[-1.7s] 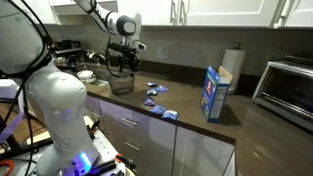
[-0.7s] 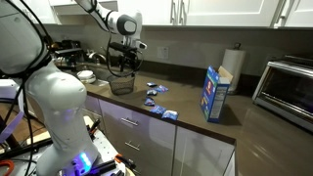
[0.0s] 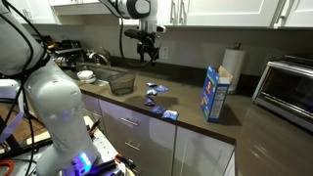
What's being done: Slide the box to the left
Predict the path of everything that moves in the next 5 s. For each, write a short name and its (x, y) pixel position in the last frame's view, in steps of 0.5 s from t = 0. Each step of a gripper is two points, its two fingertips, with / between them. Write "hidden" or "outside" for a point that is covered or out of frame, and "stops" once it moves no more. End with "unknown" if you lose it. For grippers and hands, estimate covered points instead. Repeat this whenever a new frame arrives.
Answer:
gripper: (153, 66)/(143, 62) (171, 58)/(160, 55) (178, 53)/(167, 50) (180, 55)/(168, 51) (199, 59)/(184, 55) (208, 58)/(190, 56) (210, 59)/(192, 57) (218, 62)/(199, 61) (217, 69)/(198, 67) (217, 73)/(198, 71) (219, 73)/(200, 71)

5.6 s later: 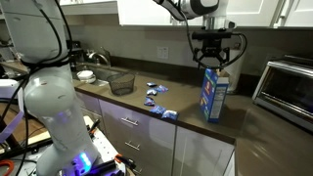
blue snack box: (214, 95) (214, 95) (214, 95) (213, 96) (212, 96) (211, 97) (206, 96) (202, 96) (197, 94) (194, 93) (195, 93)
gripper: (219, 72)/(200, 70) (219, 70)/(200, 69) (218, 74)/(199, 73) (215, 78)/(201, 76) (212, 80)/(201, 79) (206, 81)/(204, 80) (201, 80)/(200, 80) (196, 79)/(195, 79) (192, 77)/(191, 77) (188, 75)/(187, 74) (189, 74)/(188, 74)

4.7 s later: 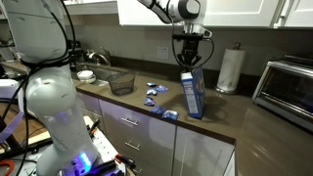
gripper: (187, 73)/(186, 73) (191, 75)/(190, 75) (194, 78)/(190, 77) (190, 78)/(189, 78) (185, 78)/(184, 77) (182, 75)/(181, 74) (188, 76)/(183, 75) (196, 79)/(186, 77) (190, 83)/(189, 82) (183, 81)/(182, 81) (180, 80)/(179, 80)

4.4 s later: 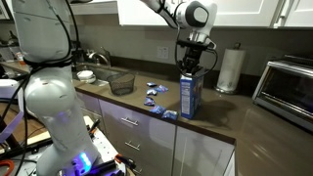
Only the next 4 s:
blue snack box: (192, 94) (188, 93) (185, 92) (182, 90) stops
blue and white snack packet: (170, 115) (168, 114) (166, 113) stops
blue snack packet: (158, 110) (155, 110) (153, 110) stops
gripper: (185, 82)/(184, 81) (181, 80)/(180, 80) (179, 79)/(178, 78) (178, 78)/(176, 78) (182, 77)/(173, 74) (186, 74)/(171, 69) (186, 71)/(171, 67) (186, 69)/(171, 65) (185, 64)/(169, 61)

